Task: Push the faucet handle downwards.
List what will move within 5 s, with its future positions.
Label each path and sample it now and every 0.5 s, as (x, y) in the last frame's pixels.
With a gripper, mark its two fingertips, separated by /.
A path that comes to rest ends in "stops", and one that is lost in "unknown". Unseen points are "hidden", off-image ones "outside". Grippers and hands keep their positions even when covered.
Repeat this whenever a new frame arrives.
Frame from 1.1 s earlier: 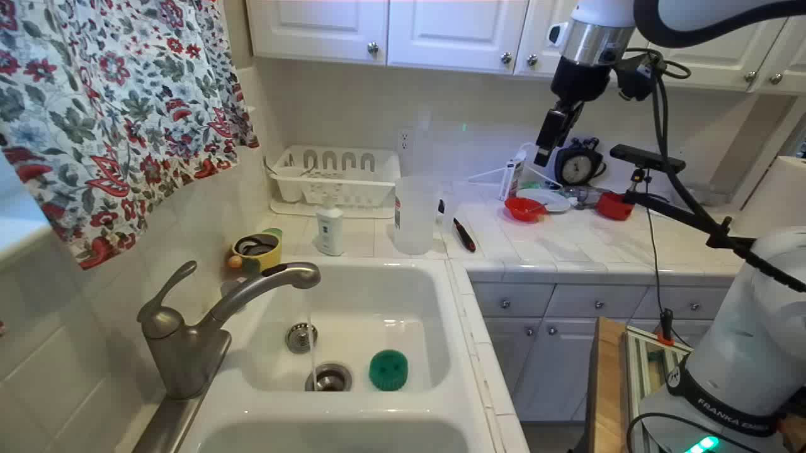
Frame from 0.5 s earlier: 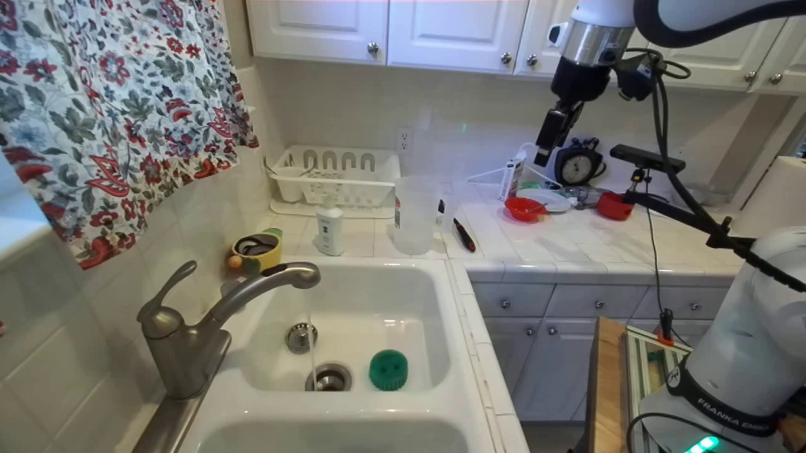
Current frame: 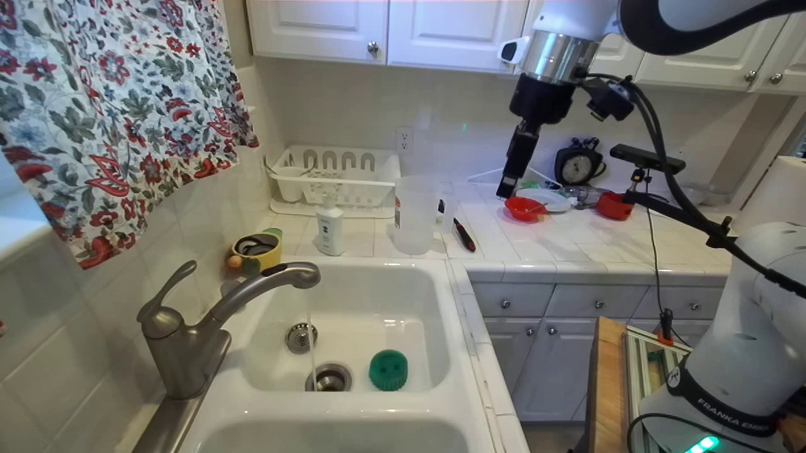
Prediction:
gripper: (510, 174)/(503, 193) (446, 214)/(449, 239) (373, 235)/(379, 264) (299, 223)/(296, 250) (235, 233)/(223, 261) (197, 249)/(188, 262) (193, 256)/(190, 259) (193, 258)/(192, 259) (186, 261)/(185, 261) (172, 260)/(172, 260) (173, 265)/(173, 265)

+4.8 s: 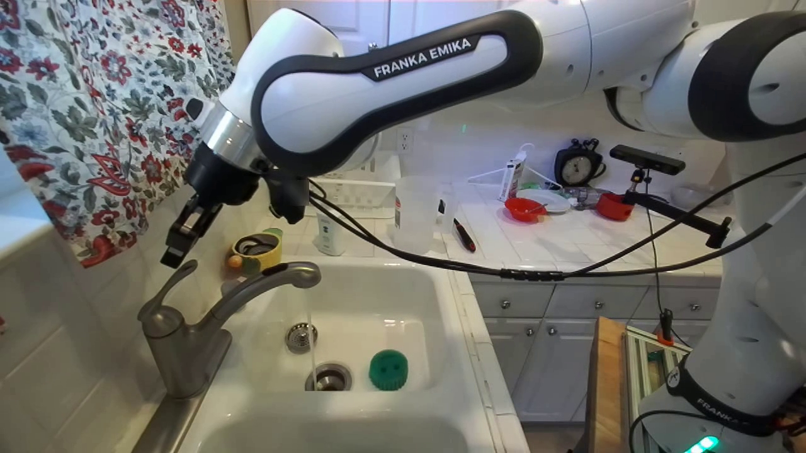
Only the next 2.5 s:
gripper: (171, 263)/(171, 263) (174, 264)/(174, 265) (188, 266)/(188, 266) (187, 262)/(187, 262) (213, 219)/(210, 222) (301, 186)/(292, 201)

